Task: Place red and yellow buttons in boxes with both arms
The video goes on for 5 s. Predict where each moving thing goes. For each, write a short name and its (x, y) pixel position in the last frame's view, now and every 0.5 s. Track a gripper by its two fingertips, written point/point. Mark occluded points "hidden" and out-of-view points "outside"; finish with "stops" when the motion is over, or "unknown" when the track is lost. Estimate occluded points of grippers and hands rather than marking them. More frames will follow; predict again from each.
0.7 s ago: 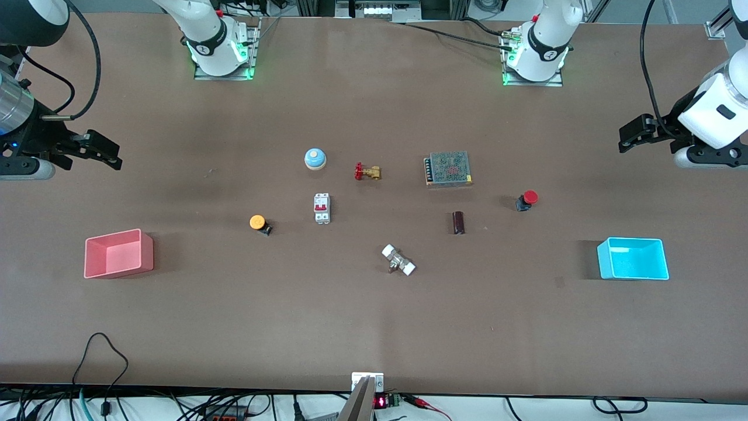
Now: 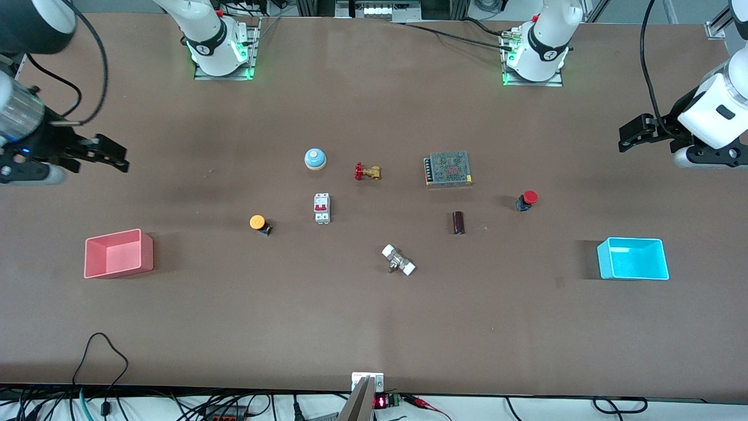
yellow push button: (259, 225) (259, 225) (259, 225) (259, 225) (259, 225) (259, 225) (259, 225) (259, 225) (251, 224) (214, 224) (177, 224)
red push button: (527, 201) (527, 201) (527, 201) (527, 201) (531, 202) (541, 205) (550, 209) (587, 219) (647, 237) (642, 243) (637, 250)
robot's left gripper: (622, 148)/(669, 149) (600, 158)/(643, 160) (558, 201)/(594, 204) (522, 202)/(554, 205) (512, 202)/(541, 203) (514, 203)/(532, 203) (523, 209)/(535, 210) (586, 218)/(599, 218) (638, 243)/(653, 242) (631, 259)/(644, 259) (628, 256)/(641, 255)
robot's right gripper: (82, 169)/(126, 169) (141, 196)/(180, 198) (205, 223)/(239, 227) (231, 234)/(263, 238) (240, 227)/(271, 231) (244, 221)/(275, 224) (245, 220)/(274, 226) (246, 219)/(274, 226) (253, 221)/(271, 225) (257, 222)/(268, 225) (203, 225)/(216, 225)

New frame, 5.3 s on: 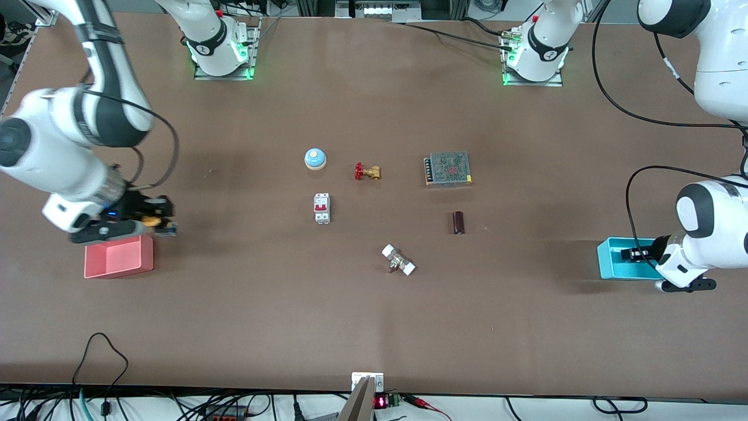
yellow push button: (158, 223) (135, 230) (115, 236) (112, 241) (110, 246) (114, 247) stops
robot's left gripper: (625, 255)/(638, 254) (623, 255)/(637, 254) (624, 258)/(655, 256) (652, 256)/(690, 256) (685, 235)/(738, 238) (676, 201)/(727, 200) (659, 183)/(708, 184) (641, 163)/(692, 162) (639, 138)/(687, 137) stops
robot's right gripper: (152, 223)/(166, 221) (107, 234)/(121, 229) (110, 236)/(124, 232) (100, 241)/(113, 238) (108, 247)/(121, 243) (107, 248)/(122, 244) (104, 248)/(126, 242) (85, 245)/(119, 235) (74, 199)/(116, 195) (115, 178)/(159, 172) (107, 181)/(151, 176)

